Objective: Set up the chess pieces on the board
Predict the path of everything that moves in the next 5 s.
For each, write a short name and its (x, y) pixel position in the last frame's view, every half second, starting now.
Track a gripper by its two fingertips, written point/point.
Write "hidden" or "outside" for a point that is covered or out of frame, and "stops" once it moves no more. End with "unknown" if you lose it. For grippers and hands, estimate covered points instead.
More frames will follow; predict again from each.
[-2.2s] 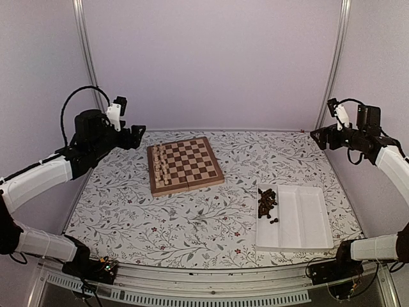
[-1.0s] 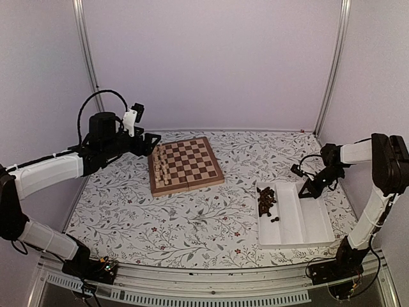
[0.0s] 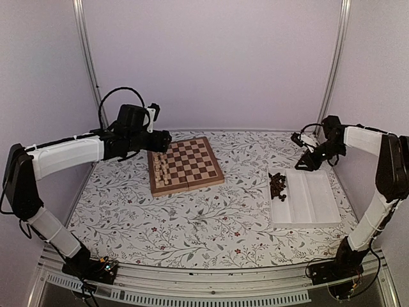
wooden chessboard: (185, 165) (185, 165) (185, 165) (179, 166) (171, 167) (176, 173) (181, 187) (186, 200) (189, 208) stops
robot's left gripper: (150, 136)/(170, 139) (121, 132)/(134, 129) (125, 148)/(130, 145) (138, 147)/(139, 147) (147, 146)/(148, 146) (156, 151)/(156, 151) (173, 157)/(173, 157) (181, 168)/(181, 168) (185, 173)/(186, 172) (164, 130)/(169, 129) (180, 128)/(190, 135)
robot's right gripper: (296, 168)/(299, 163) (239, 158)/(242, 153) (230, 170)/(233, 166) (216, 177)/(219, 172) (202, 187)/(205, 181) (196, 202)/(198, 196) (187, 226)/(187, 219) (181, 246)/(180, 239) (186, 251)/(184, 244) (218, 201)/(216, 192) (277, 177)/(280, 172)

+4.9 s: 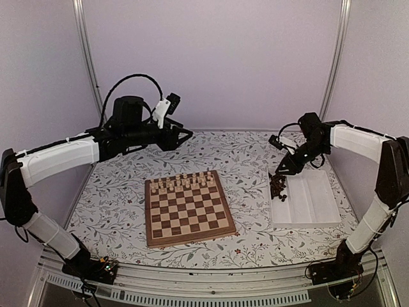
tall dark chess piece: (277, 185) (277, 185) (277, 185) (277, 182) (278, 179) (264, 181) (259, 190) hidden hidden (256, 159) (257, 160)
robot's left gripper: (181, 126)/(190, 133) (177, 126)/(188, 133) (179, 129)/(190, 136) (181, 128)/(192, 136) (207, 148)/(214, 157) (245, 179)/(248, 194) (250, 175)/(254, 193) (254, 186)/(255, 194) (253, 186)/(254, 191) (253, 166)/(255, 169) (257, 168)/(259, 171)
robot's right gripper: (276, 173)/(279, 169) (279, 184)/(283, 179) (276, 189)/(280, 185) (277, 189)/(279, 187) (284, 178)/(285, 176) (272, 184)/(272, 182) (267, 193)/(266, 191) (265, 193)/(265, 191) (267, 187)/(263, 177) (269, 166)/(264, 152) (262, 162)/(257, 151)

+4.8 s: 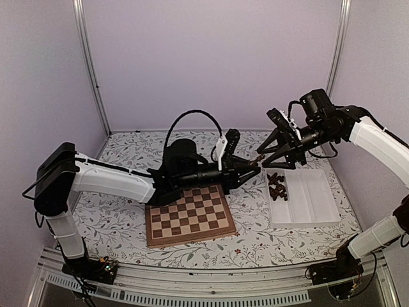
tall dark chess piece: (258, 159) (257, 160) (250, 162) (230, 165) (206, 183) (198, 215) (196, 225) stops
robot's left gripper: (256, 165)/(258, 168) (258, 167)/(259, 169) (255, 163)/(259, 170) (189, 114)/(204, 124) (136, 113)/(157, 119) (123, 108)/(146, 111) (124, 108)/(147, 111) (125, 108)/(148, 112) (126, 108)/(149, 112) stops
robot's right gripper: (264, 165)/(258, 152) (259, 161)/(256, 153) (256, 157)/(255, 155) (244, 142)/(244, 139) (207, 178)/(207, 175) (197, 215)/(196, 212) (194, 224)/(193, 222) (193, 226)/(193, 223) (193, 229)/(192, 223) (193, 229)/(192, 221) (193, 233)/(192, 220)

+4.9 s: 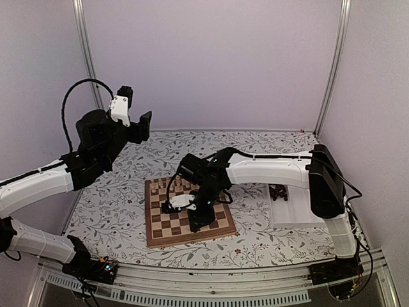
dark chess rook: (279, 193) (279, 193) (279, 193) (279, 193) hidden hidden (279, 193) hidden hidden hidden (270, 176)
robot's left gripper: (128, 109)/(150, 114) (138, 110)/(159, 117) (189, 137)/(201, 148) (194, 140)/(205, 151) (193, 140)/(205, 151) (193, 140)/(205, 151) (204, 146)/(216, 157) (203, 148)/(215, 159) (204, 149)/(215, 161) (205, 151)/(216, 162) (220, 164)/(230, 176)
robot's right gripper: (192, 230)/(191, 221) (215, 208)/(213, 194) (278, 190)/(281, 184) (278, 195)/(279, 184) (277, 201)/(276, 190) (275, 198)/(274, 196) (275, 192)/(275, 183) (277, 200)/(275, 190) (276, 200)/(275, 193) (274, 196)/(273, 189) (273, 177)/(272, 172)

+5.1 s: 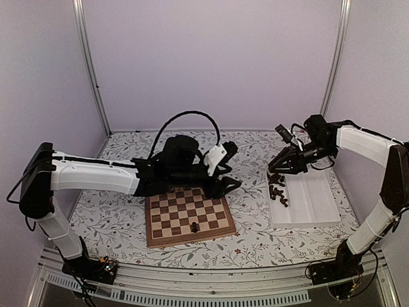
dark chess rook: (269, 170) (260, 172) hidden hidden hidden hidden hidden hidden hidden (157, 232) (157, 232)
robot's left gripper: (231, 170)/(240, 184) (250, 157)/(258, 174) (261, 164)/(265, 176) (262, 172)/(263, 176) (242, 178)/(243, 181) (173, 209)/(176, 210) (152, 230)/(155, 231) (154, 230)/(157, 231) (156, 230)/(159, 231) (150, 230)/(160, 233) (169, 177)/(184, 184)
robot's right gripper: (271, 170)/(270, 166) (264, 169)/(261, 167) (263, 171)/(260, 169) (264, 174)/(259, 171) (269, 175)/(263, 168) (273, 176)/(270, 166) (273, 175)/(271, 165) (273, 176)/(271, 166) (274, 177)/(271, 167) (274, 177)/(272, 167) (276, 170)/(278, 164)

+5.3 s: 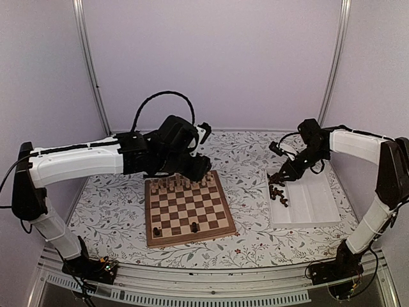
small dark chess piece: (283, 200) (283, 200) (282, 201) (282, 201) (282, 201) (281, 201) (281, 201) (276, 197) (264, 189) (246, 187) (222, 204)
robot's left gripper: (195, 160)/(209, 167) (204, 159)/(216, 166) (205, 161)/(218, 168) (209, 163)/(221, 169) (212, 164)/(223, 170) (212, 165)/(224, 171) (213, 166)/(224, 172) (214, 167)/(225, 173) (214, 167)/(226, 173) (193, 160)/(205, 166) (159, 154)/(174, 158)
robot's right gripper: (278, 179)/(281, 175) (279, 190)/(282, 186) (276, 195)/(279, 190) (279, 191)/(280, 188) (279, 194)/(281, 189) (283, 199)/(286, 193) (283, 200)/(285, 194) (284, 199)/(285, 196) (282, 184)/(283, 181) (245, 185)/(245, 183) (219, 213)/(219, 211)

